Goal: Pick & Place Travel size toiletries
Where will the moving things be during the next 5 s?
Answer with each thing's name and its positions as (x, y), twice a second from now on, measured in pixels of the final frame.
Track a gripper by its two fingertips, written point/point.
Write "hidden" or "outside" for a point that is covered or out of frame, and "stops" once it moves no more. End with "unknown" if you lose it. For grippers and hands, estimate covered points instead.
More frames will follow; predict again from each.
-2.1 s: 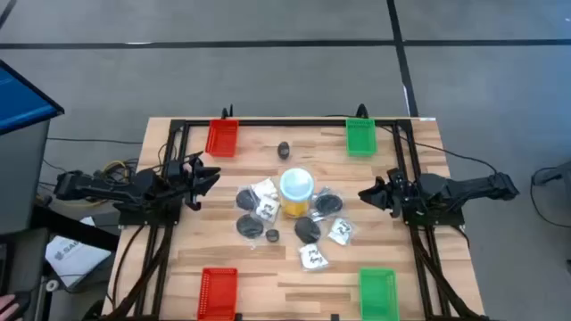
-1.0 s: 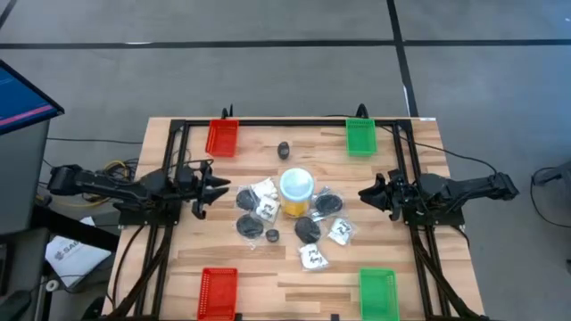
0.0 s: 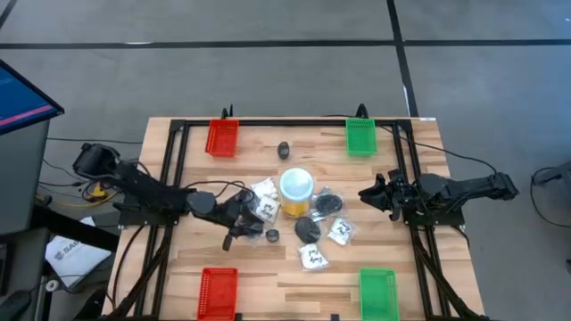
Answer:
small round black container: (272, 235) (272, 235) (272, 235) (272, 235) (272, 235) (271, 234) (270, 232) (269, 230) (270, 205) (287, 178) (299, 176)
robot's left gripper: (265, 224)/(262, 233) (271, 224)/(268, 239) (274, 223)/(272, 238) (279, 228)/(277, 242) (278, 229)/(277, 242) (278, 232)/(277, 240) (278, 232)/(277, 240) (275, 227)/(274, 236) (273, 194)/(272, 205) (298, 170)/(297, 180) (306, 169)/(305, 179)
robot's right gripper: (359, 199)/(357, 194) (359, 199)/(357, 194) (359, 199)/(357, 194) (359, 199)/(357, 194) (359, 199)/(357, 194) (359, 199)/(357, 194) (359, 198)/(357, 194) (360, 197)/(359, 191) (365, 193)/(363, 186) (356, 192)/(355, 184) (336, 185)/(336, 176)

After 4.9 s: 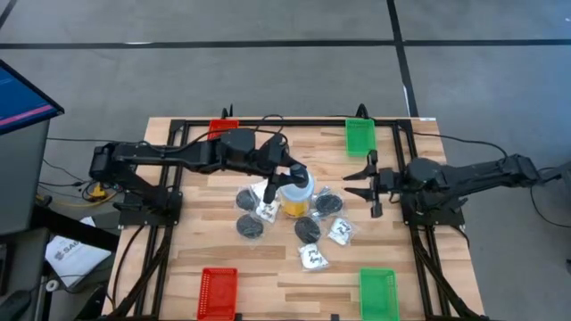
small round black container: (299, 176) (299, 176) (299, 176) (299, 176) (299, 176) (299, 177) (300, 174) (308, 159) (324, 148) (341, 138) (359, 128)
robot's left gripper: (306, 169)/(305, 179) (306, 169)/(305, 179) (306, 170)/(305, 180) (306, 170)/(305, 179) (306, 170)/(305, 179) (305, 166)/(305, 178) (300, 160)/(301, 172) (293, 159)/(294, 171) (287, 154)/(289, 165) stops
robot's right gripper: (341, 187)/(341, 179) (318, 182)/(318, 174) (308, 188)/(308, 173) (295, 191)/(296, 172) (288, 188)/(289, 175) (289, 186)/(289, 173) (290, 184)/(291, 171) (303, 169)/(305, 158) (315, 153)/(320, 143) (336, 144)/(343, 137) (354, 140)/(362, 135)

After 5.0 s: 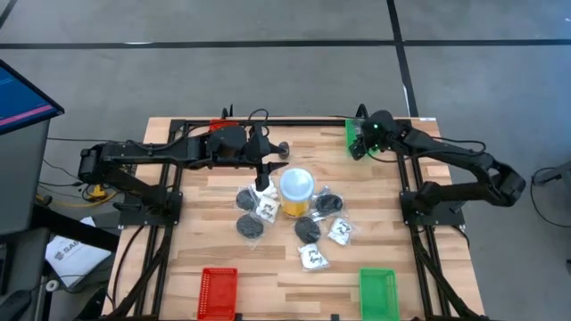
robot's left gripper: (286, 151)/(288, 162) (287, 150)/(289, 161) (287, 151)/(289, 161) (287, 151)/(289, 161) (286, 149)/(289, 160) (282, 135)/(285, 145) (274, 126)/(277, 135) (269, 130)/(273, 139) (274, 135)/(279, 147) (277, 140)/(282, 153) (282, 140)/(288, 153)
robot's right gripper: (354, 140)/(362, 135) (356, 141)/(364, 137) (356, 144)/(364, 140) (355, 145)/(363, 141) (357, 141)/(361, 139) (353, 138)/(357, 135) (346, 143)/(349, 140) (336, 147)/(340, 143) stops

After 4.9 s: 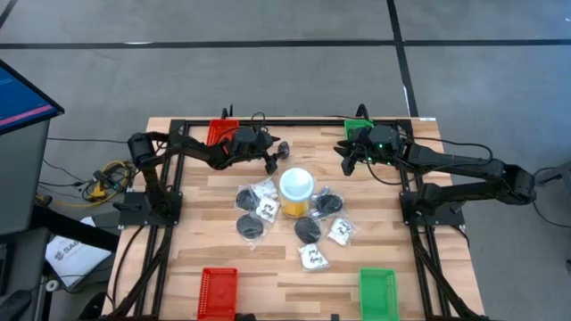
small oval black container: (284, 150) (284, 150) (284, 150) (284, 150) (280, 143) (276, 137) (281, 143) (290, 152) (301, 158) (305, 161) (305, 162)
robot's left gripper: (280, 140)/(286, 152) (282, 145)/(288, 157) (284, 145)/(288, 154) (285, 146)/(288, 153) (285, 142)/(288, 149) (278, 130)/(282, 139) (282, 139)/(285, 149) (294, 146)/(296, 157) (308, 155)/(309, 166) stops
robot's right gripper: (333, 148)/(336, 144) (332, 152)/(335, 147) (331, 152)/(334, 148) (331, 152)/(334, 148) (331, 152)/(334, 148) (331, 151)/(334, 147) (323, 153)/(324, 148) (319, 168)/(319, 160) (319, 174)/(319, 158) (312, 174)/(312, 157) (296, 172)/(297, 156)

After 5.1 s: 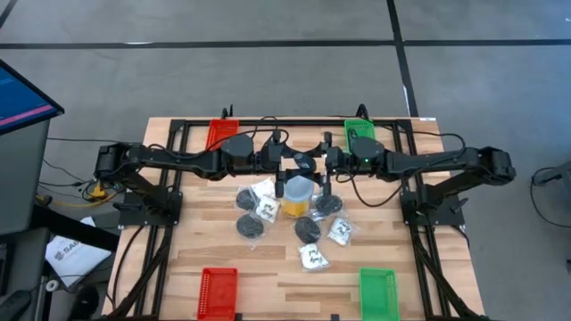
small oval black container: (305, 162) (305, 162) (305, 162) (306, 160) (318, 148) (333, 132) (349, 128) (355, 134) (355, 138) stops
robot's left gripper: (310, 157)/(311, 168) (309, 157)/(310, 169) (309, 158)/(310, 169) (308, 153)/(310, 169) (296, 143)/(301, 158) (274, 143)/(278, 158) (268, 148)/(273, 162) stops
robot's right gripper: (296, 172)/(297, 156) (296, 170)/(297, 158) (296, 171)/(297, 159) (297, 169)/(298, 158) (313, 157)/(316, 147) (328, 142)/(333, 134) (349, 136)/(356, 131) (359, 140)/(367, 137) stops

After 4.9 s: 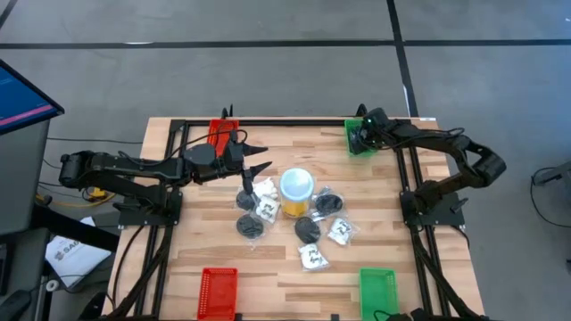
white printed toiletry packet: (268, 209) (268, 209) (268, 209) (268, 209) (268, 209) (267, 208) (267, 208) (267, 208) (266, 205) (263, 200) (262, 192)
robot's left gripper: (269, 149)/(273, 161) (269, 150)/(273, 161) (265, 160)/(269, 171) (258, 182)/(261, 192) (245, 199)/(249, 205) (251, 206)/(255, 212) (255, 211)/(259, 216) (257, 213)/(257, 214) (259, 212)/(259, 212) (260, 207)/(260, 207) (257, 196)/(257, 196)
robot's right gripper: (359, 142)/(368, 139) (359, 140)/(370, 136) (348, 146)/(357, 140) (342, 154)/(349, 147) (339, 157)/(344, 151) stops

